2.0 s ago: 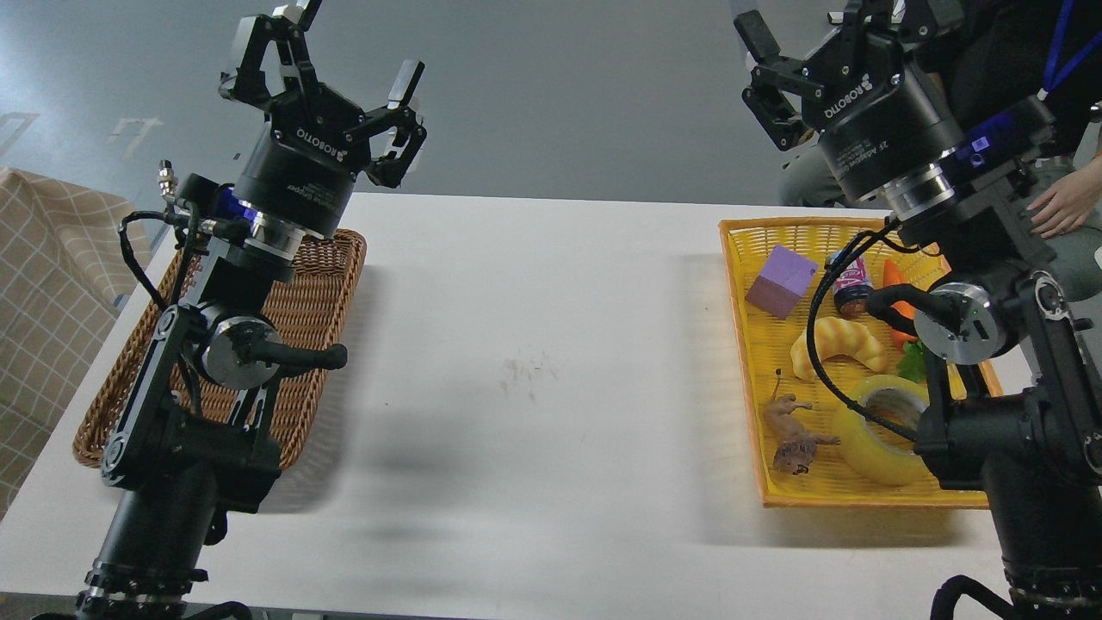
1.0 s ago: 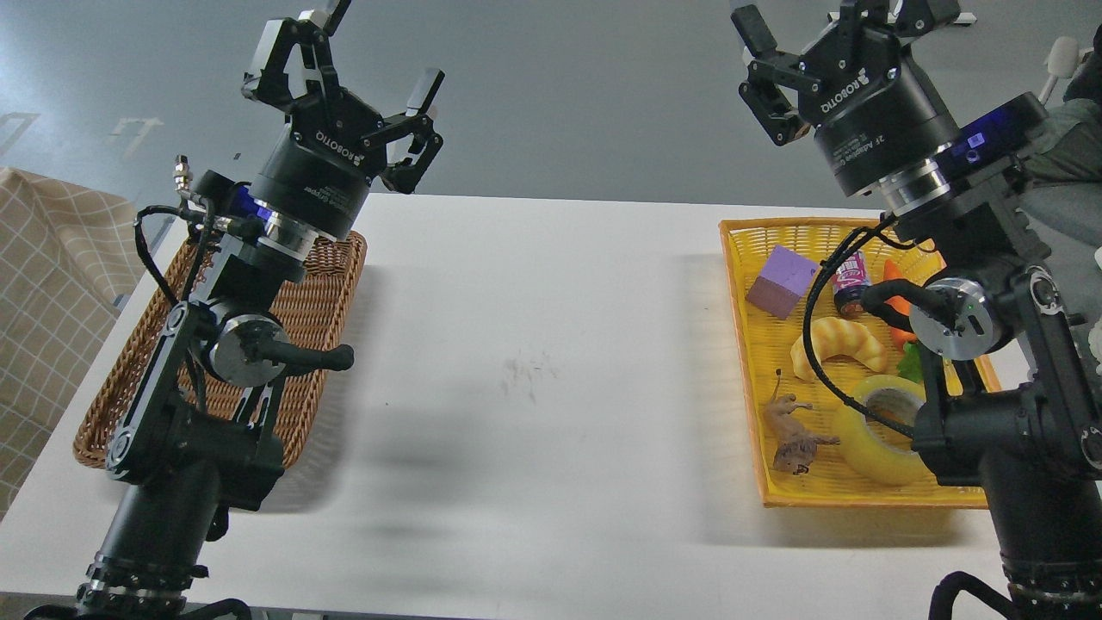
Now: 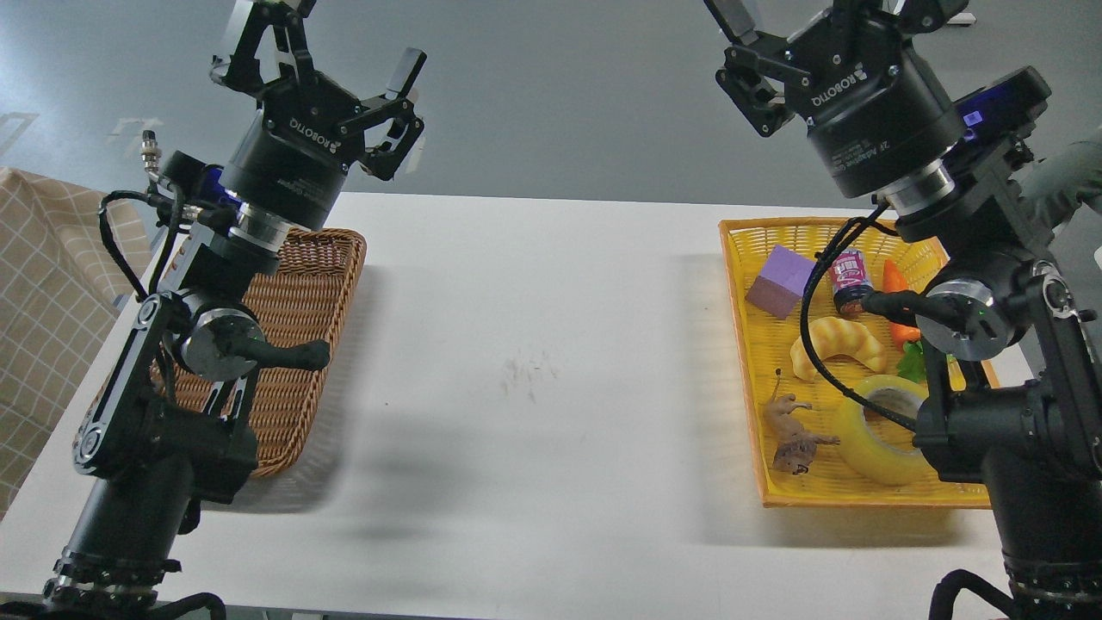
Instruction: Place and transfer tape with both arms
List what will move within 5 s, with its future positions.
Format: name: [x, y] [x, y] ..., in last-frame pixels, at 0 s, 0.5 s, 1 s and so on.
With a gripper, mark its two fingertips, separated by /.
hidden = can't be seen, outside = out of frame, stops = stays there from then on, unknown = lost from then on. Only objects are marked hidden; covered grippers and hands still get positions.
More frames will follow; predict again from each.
robot's left gripper: outside/[411, 48] outside/[416, 40] outside/[438, 67] outside/[421, 61] outside/[419, 53] outside/[421, 60] outside/[421, 65] outside/[420, 65] [349, 17]/[417, 86] stops
robot's right gripper: outside outside outside outside/[864, 50] outside outside [976, 62]/[1029, 79] [843, 240]/[913, 209] [823, 306]/[883, 270] [844, 341]/[895, 301] [868, 356]/[920, 322]

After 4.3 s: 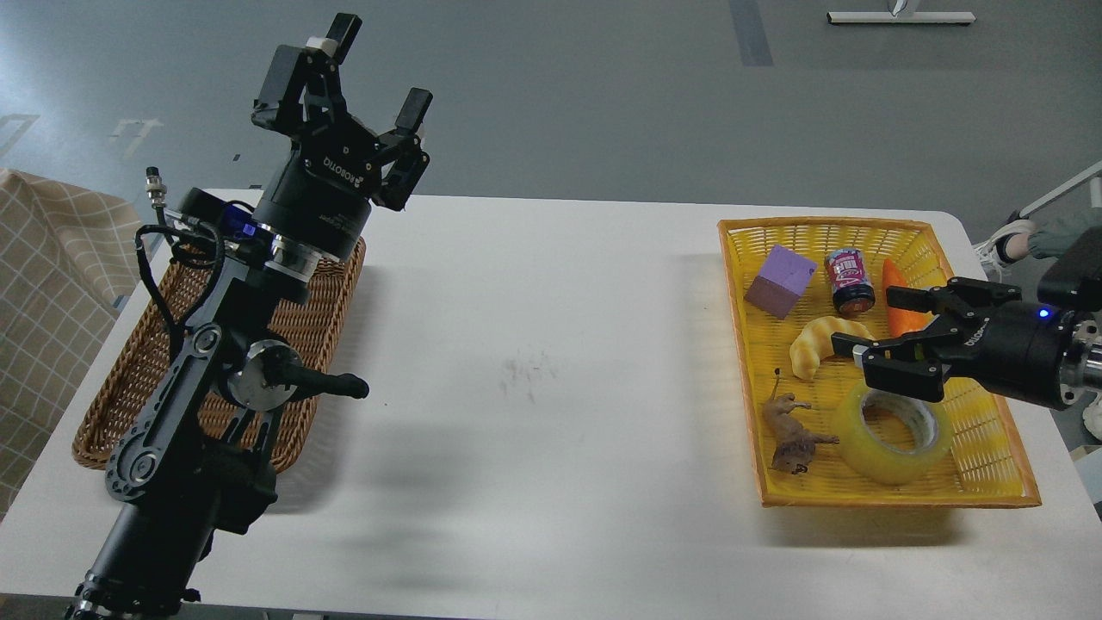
robot's right gripper: [832, 343]/[882, 301] [871, 344]/[924, 310] [872, 365]/[921, 326] [882, 369]/[932, 331] [898, 399]/[948, 361] [881, 391]/[930, 354] [899, 384]/[949, 345] [896, 404]/[943, 364] [892, 405]/[938, 366] [890, 400]/[927, 369] [902, 402]/[912, 394]

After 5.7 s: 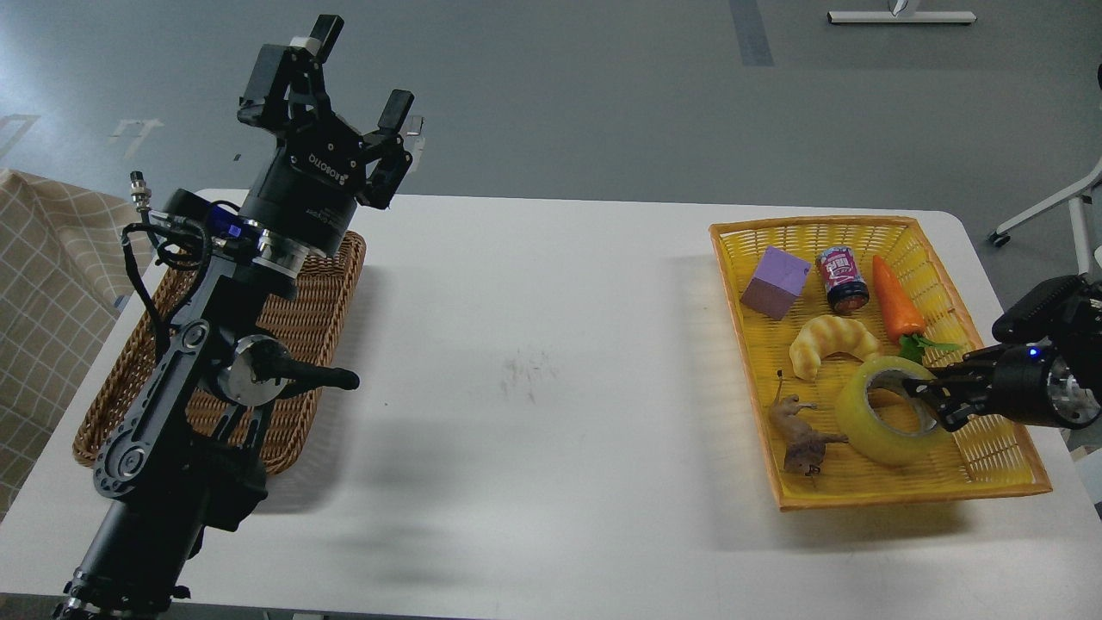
yellow tape roll: [892, 410] [857, 362] [746, 310] [648, 293] [574, 346] [562, 361] [559, 365] [559, 374] stops
robot's left gripper: [331, 19]/[399, 88] [330, 24]/[397, 93] [341, 30]/[408, 97] [340, 31]/[406, 99] [334, 28]/[401, 96] [324, 25]/[391, 94] [320, 31]/[388, 99] [309, 33]/[376, 100] [301, 30]/[371, 98] [282, 22]/[354, 90] [263, 4]/[341, 74]
robot's right gripper: [913, 389]/[913, 389] [886, 333]/[886, 333] [768, 287]/[768, 287] [668, 266]/[668, 266] [577, 319]/[577, 319] [576, 340]/[576, 340] [573, 343]/[577, 338] [569, 353]/[576, 343] [560, 369]/[586, 336] [567, 284]/[607, 233] [628, 167]/[682, 115]

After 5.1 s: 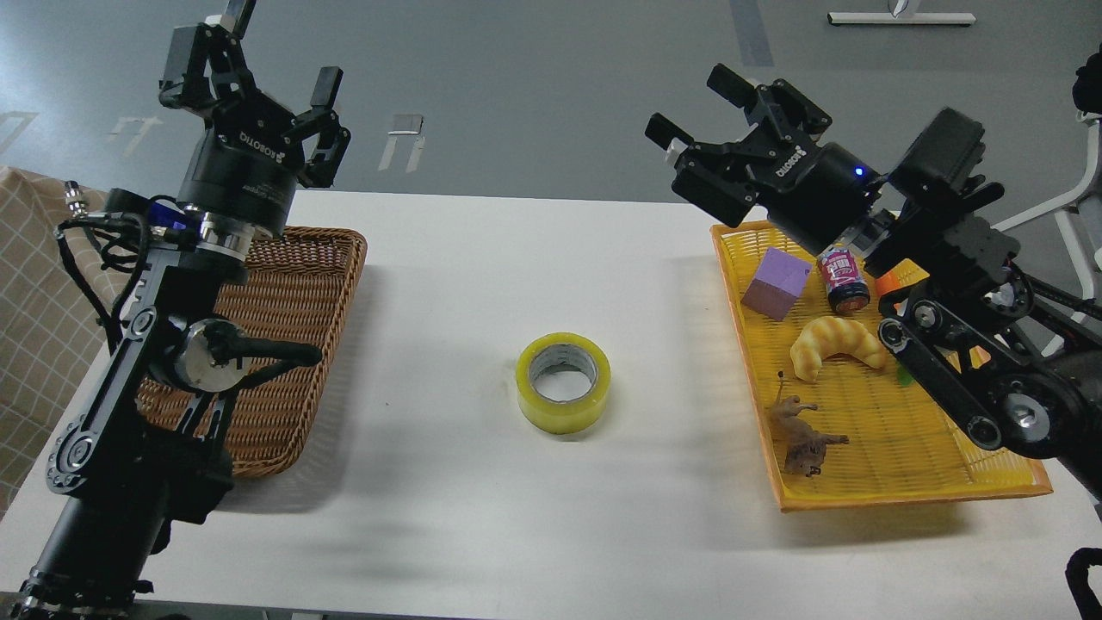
robot's left gripper: outside/[332, 68] outside/[301, 57] outside/[307, 57] [337, 26]/[362, 97] [498, 177]/[450, 186] [523, 290]/[474, 260] [575, 305]/[531, 264] [615, 352]/[571, 311] [588, 343]/[544, 305] [572, 364]/[528, 329] [560, 372]/[515, 340]
robot's right gripper: [641, 143]/[698, 94] [727, 8]/[738, 34] outside outside outside outside outside outside outside outside outside

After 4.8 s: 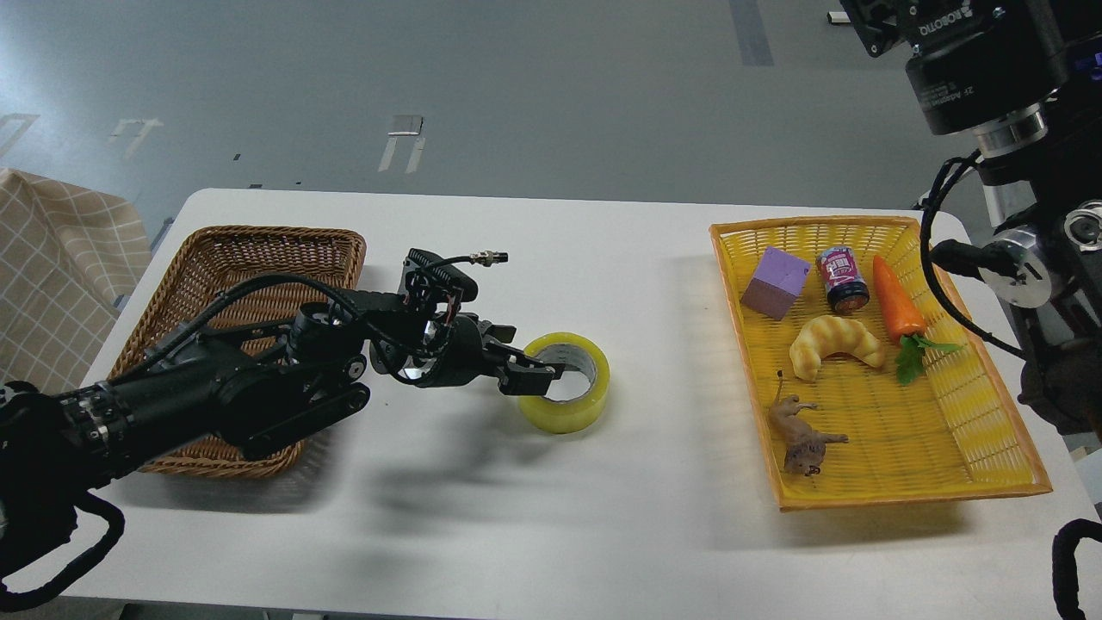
yellow tape roll: [561, 382] [561, 382] [553, 387] [543, 375] [510, 336] [432, 270] [340, 230] [282, 273] [245, 301] [227, 328] [228, 337]
robot's left gripper: [562, 366]/[517, 333] [552, 374]/[523, 352] [540, 367]/[533, 361] [526, 353]/[526, 353] [515, 316]/[515, 316] [443, 246]/[443, 246] [305, 191]/[305, 191] [235, 247]/[235, 247] [219, 277]/[219, 277] [200, 310]/[190, 306] [206, 322]/[166, 308]

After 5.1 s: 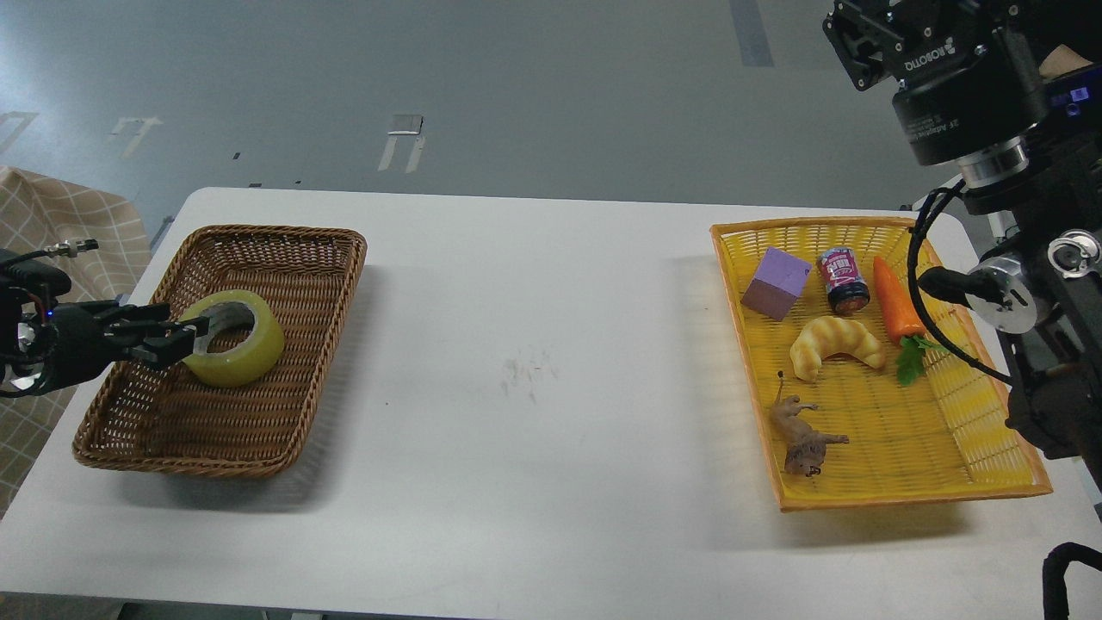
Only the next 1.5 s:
robot's left gripper: [207, 325]/[162, 310] [176, 182]/[118, 192] [234, 50]/[211, 97] outside

